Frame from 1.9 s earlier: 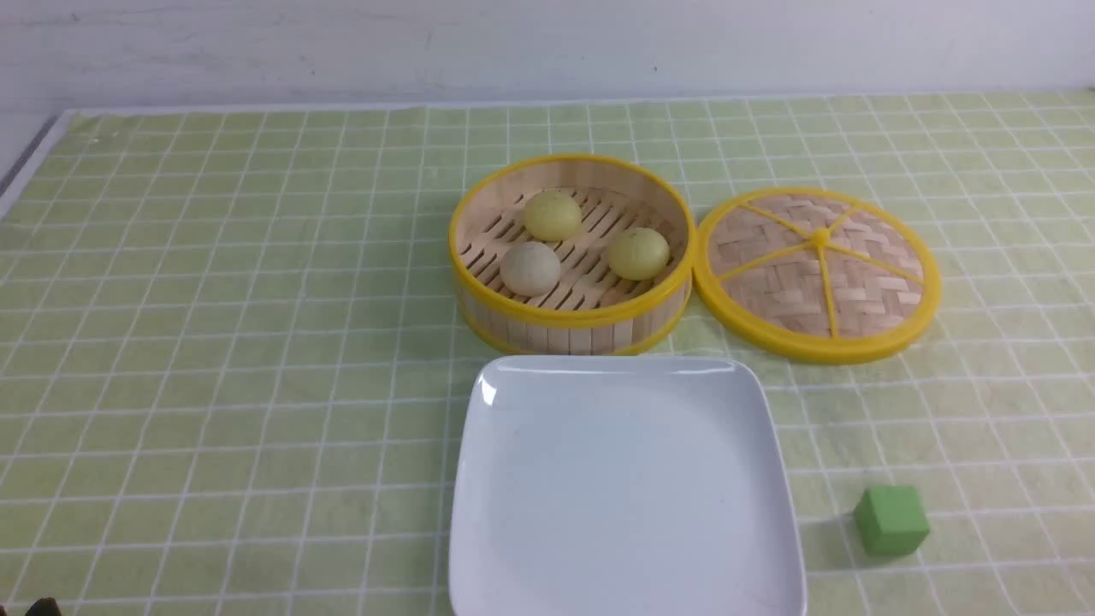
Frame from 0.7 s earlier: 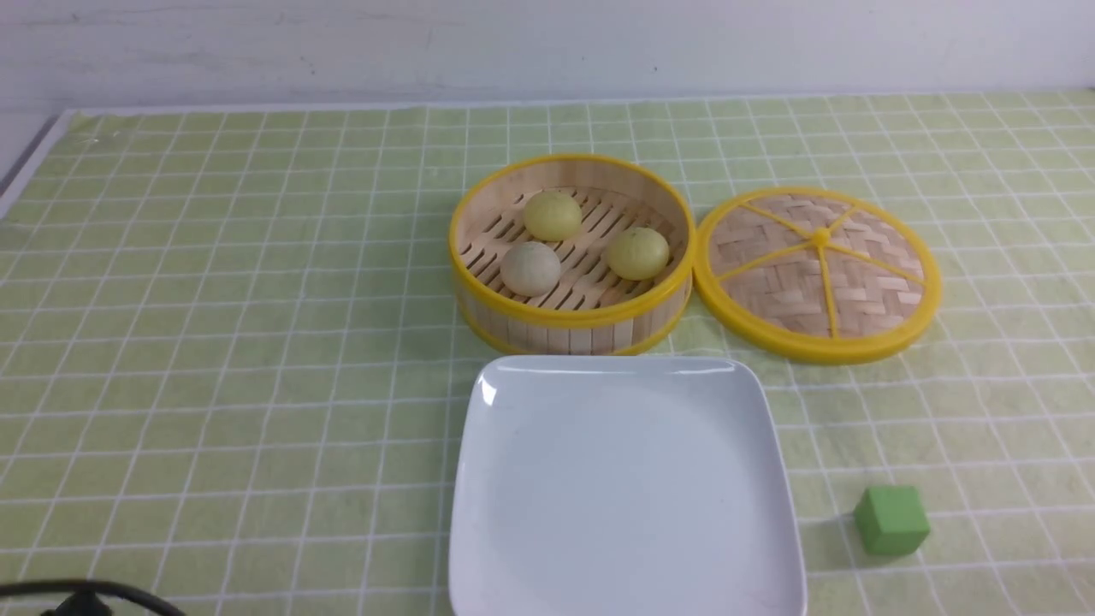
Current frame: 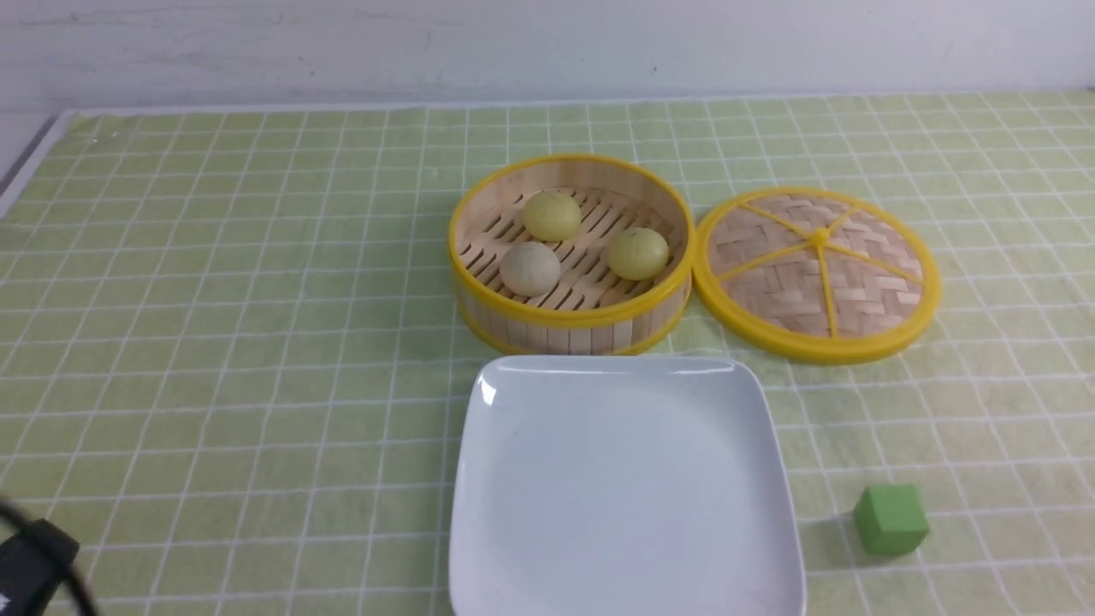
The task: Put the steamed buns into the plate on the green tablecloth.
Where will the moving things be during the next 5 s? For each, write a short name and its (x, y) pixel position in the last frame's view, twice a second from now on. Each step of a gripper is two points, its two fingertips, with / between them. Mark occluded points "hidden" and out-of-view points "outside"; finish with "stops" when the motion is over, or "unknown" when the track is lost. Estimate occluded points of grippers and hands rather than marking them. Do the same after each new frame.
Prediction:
yellow steamed bun: (638, 253) (638, 253) (638, 253) (640, 253) (692, 270) (744, 287) (699, 415) (671, 472) (675, 468) stops
robot's left gripper: (45, 541)/(46, 540) (61, 607)/(61, 607) (88, 589)/(124, 575) (84, 586)/(146, 560) (82, 594)/(145, 568) (79, 609)/(143, 583) (80, 605)/(143, 579) (109, 582)/(130, 574) (424, 345)/(439, 343) (507, 229)/(564, 233) (520, 263)/(530, 265)
robot's right gripper: outside (892, 445)/(902, 446) (657, 273)/(685, 268) (618, 248)/(651, 231) (649, 256)/(652, 255) (757, 280)/(760, 279) (681, 462)/(712, 446) (899, 365)/(902, 363) (1056, 601)/(1056, 601) (1041, 584)/(1043, 583) (1037, 580)/(1039, 578)

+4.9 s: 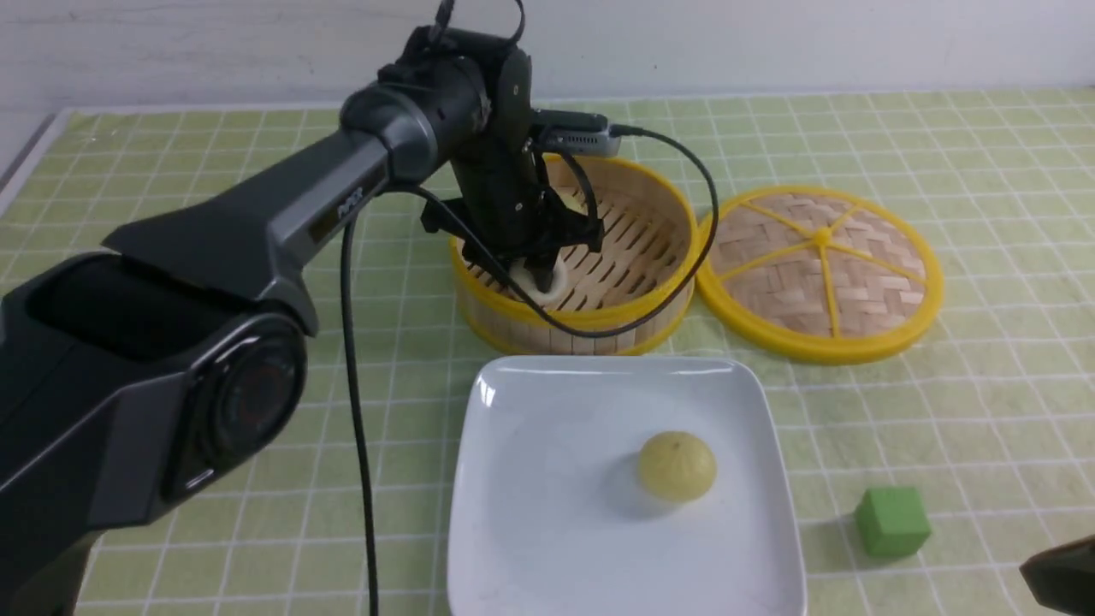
white steamed bun: (539, 277) (533, 309) (535, 360) (535, 410) (524, 412) (524, 411) (524, 411) (524, 411) (524, 411) hidden hidden
yellow steamed bun: hidden hidden hidden hidden (553, 216) (553, 218) (547, 163) (537, 70) (538, 503) (565, 550) (559, 547)
robot's left gripper: (512, 277)/(542, 282) (518, 126)/(523, 126) (538, 431)/(584, 438) (514, 243)/(576, 247) (541, 189)/(585, 175) (519, 213)/(560, 208) (535, 215)/(537, 215) (526, 62)/(529, 61) (560, 532)/(564, 533) (544, 523)/(606, 541) (536, 464)/(607, 491)
robot's right gripper: (1037, 580)/(1039, 578) (1037, 583)/(1041, 580) (1034, 583)/(1041, 578) (1034, 584)/(1043, 577) (1027, 575)/(1039, 566) (1016, 559)/(1031, 549) (1016, 571)/(1033, 559) (1021, 588)/(1040, 575) (1019, 590)/(1039, 577) outside outside

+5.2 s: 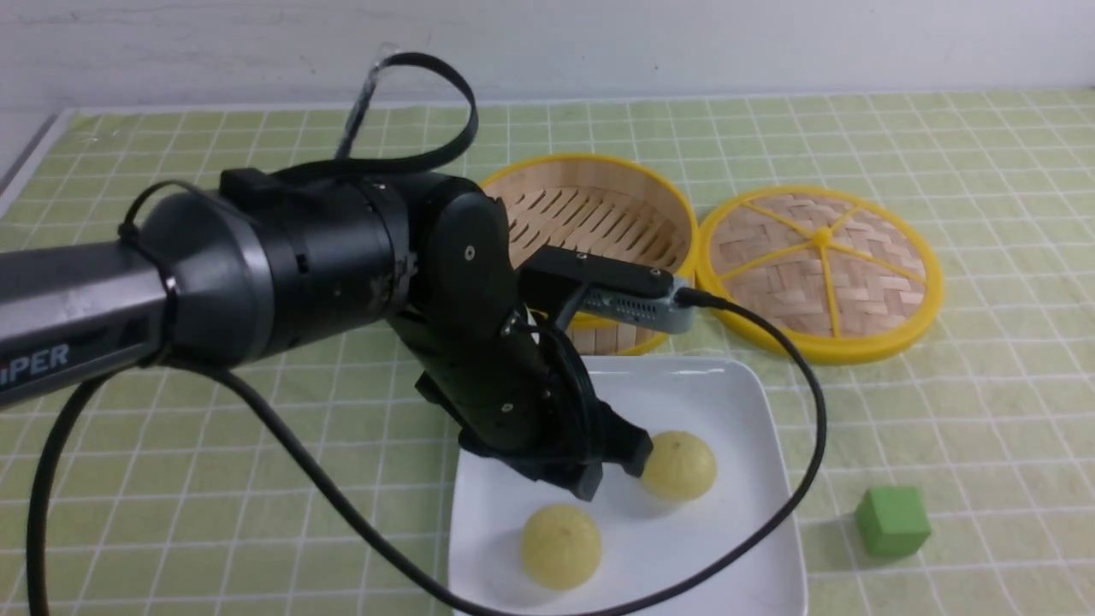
robot's left gripper: (547, 467)/(595, 486) (572, 473)/(573, 473) (574, 470)/(574, 470) (560, 415)/(561, 415) (349, 355)/(349, 355) (115, 534)/(115, 534) outside (279, 533)/(281, 533) (192, 516)/(196, 517) (52, 609)/(60, 609) outside

